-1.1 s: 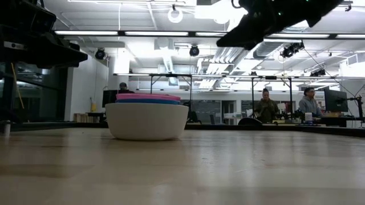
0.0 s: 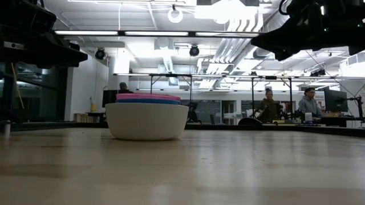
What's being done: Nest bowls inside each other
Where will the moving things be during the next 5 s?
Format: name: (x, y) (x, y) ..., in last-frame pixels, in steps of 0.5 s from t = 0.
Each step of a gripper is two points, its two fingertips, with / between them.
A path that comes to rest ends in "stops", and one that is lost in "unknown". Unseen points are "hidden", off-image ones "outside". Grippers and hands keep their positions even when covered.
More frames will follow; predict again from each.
robot's right gripper: (250, 40)/(250, 41) (263, 40)/(262, 41) (269, 35)/(269, 36) (273, 39)/(272, 40) (276, 55)/(275, 56) (279, 63)/(279, 64) (285, 71)/(283, 71) (287, 71)/(286, 71) (284, 60)/(283, 62) stops

